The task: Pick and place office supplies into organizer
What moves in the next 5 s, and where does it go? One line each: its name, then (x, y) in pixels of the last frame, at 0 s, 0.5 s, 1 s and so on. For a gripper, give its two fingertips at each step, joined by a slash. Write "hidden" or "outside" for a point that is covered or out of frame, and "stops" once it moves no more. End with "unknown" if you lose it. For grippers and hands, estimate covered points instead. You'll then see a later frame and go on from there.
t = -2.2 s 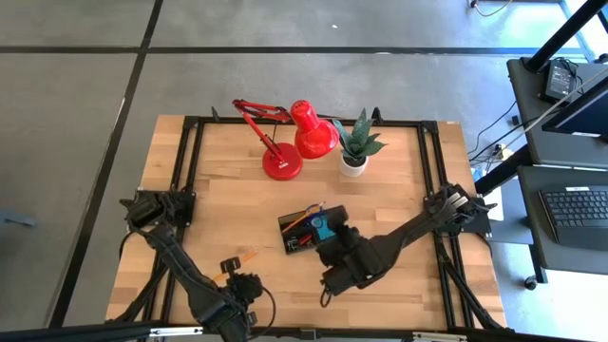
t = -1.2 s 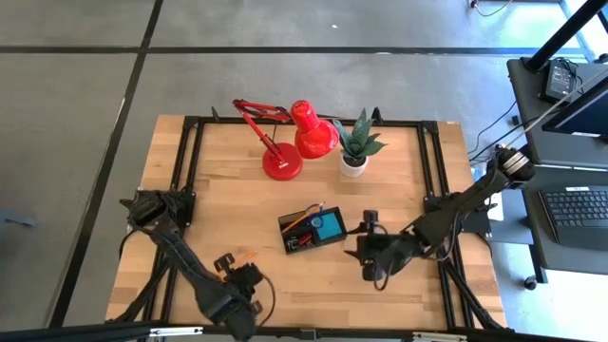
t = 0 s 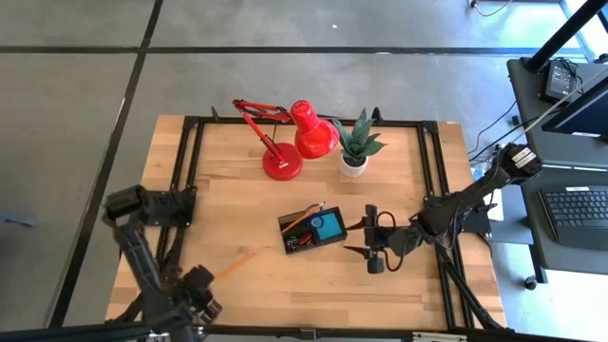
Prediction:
orange pencil: (233, 267) (233, 267) (233, 267) (233, 267) (233, 267) (240, 269) (250, 272) (259, 275) (277, 269) (293, 255) (293, 240)
robot's left gripper: (201, 283)/(208, 289) (201, 285)/(207, 291) (206, 282)/(212, 288) (207, 283)/(212, 289) (208, 283)/(211, 286) (211, 282)/(212, 283) (216, 282)/(216, 283) (236, 285)/(236, 286) (256, 271)/(256, 271) (270, 245)/(270, 246) (275, 220)/(275, 221)

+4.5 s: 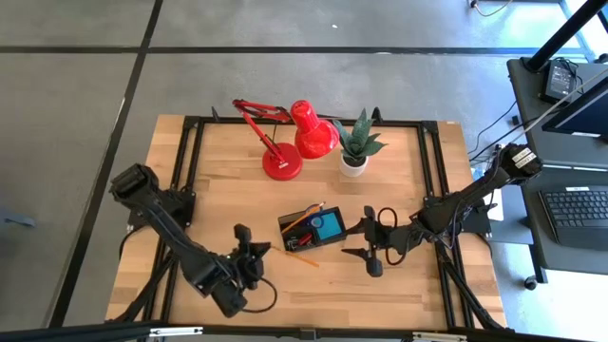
orange pencil: (293, 255) (293, 240) (293, 226) (289, 217) (282, 211) (274, 205) (275, 205) (277, 207) (281, 211) hidden hidden
robot's left gripper: (270, 245)/(270, 246) (275, 220)/(275, 221) (273, 201)/(272, 201) (266, 191)/(266, 191) (259, 177)/(259, 177) (260, 181)/(260, 181) (264, 185)/(263, 185) (270, 185)/(270, 185) (278, 192)/(278, 192) (288, 201)/(286, 200) (294, 203)/(293, 202)
robot's right gripper: (341, 251)/(341, 235) (342, 251)/(341, 235) (342, 251)/(341, 235) (342, 251)/(341, 235) (342, 251)/(341, 235) (337, 239)/(337, 223) stops

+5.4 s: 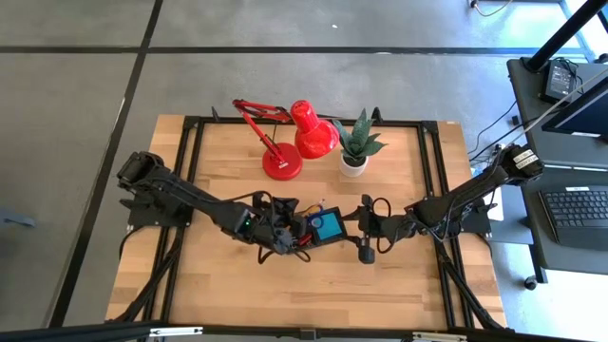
robot's left gripper: (298, 201)/(296, 200) (299, 202)/(297, 201) (299, 203)/(297, 202) (299, 207)/(297, 206) (305, 212)/(297, 208) (316, 216)/(307, 211) (309, 189)/(310, 198) (284, 193)/(288, 205) (265, 202)/(272, 211) stops
robot's right gripper: (337, 236)/(338, 221) (337, 236)/(338, 221) (337, 236)/(338, 221) (337, 236)/(338, 221) (337, 236)/(338, 221) (337, 236)/(338, 221) (337, 236)/(337, 220) (334, 221)/(337, 205) (328, 207)/(331, 195) (324, 203)/(326, 195) (323, 207)/(326, 199)

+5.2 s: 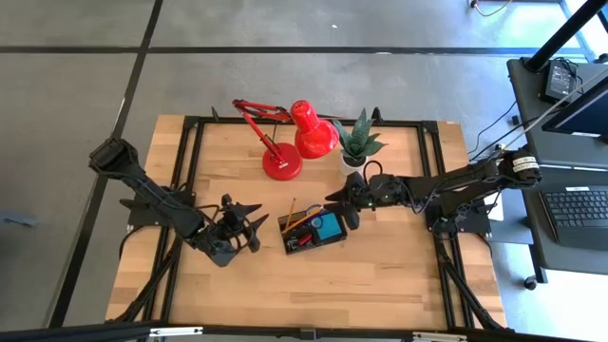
robot's right gripper: (323, 207)/(325, 199) (323, 210)/(324, 205) (323, 210)/(323, 205) (323, 208)/(323, 206) (319, 213)/(319, 212) (313, 215)/(313, 214) (314, 211)/(314, 210) (313, 210)/(313, 209) (309, 216)/(309, 215) (307, 219)/(307, 216) (322, 221)/(320, 210)

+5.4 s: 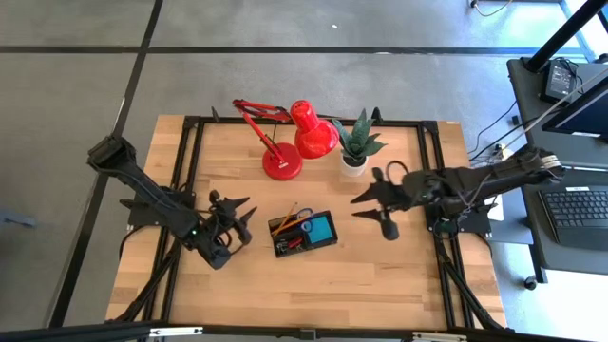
robot's left gripper: (252, 200)/(259, 208) (241, 178)/(249, 186) (261, 168)/(267, 178) (232, 154)/(238, 163) (229, 158)/(233, 167) (232, 162)/(236, 170) (229, 157)/(234, 165) stops
robot's right gripper: (351, 216)/(349, 204) (370, 208)/(368, 197) (374, 195)/(374, 185) (373, 190)/(374, 180) (373, 186)/(375, 175) (372, 185)/(374, 175) (378, 171)/(382, 162) (388, 169)/(393, 161) stops

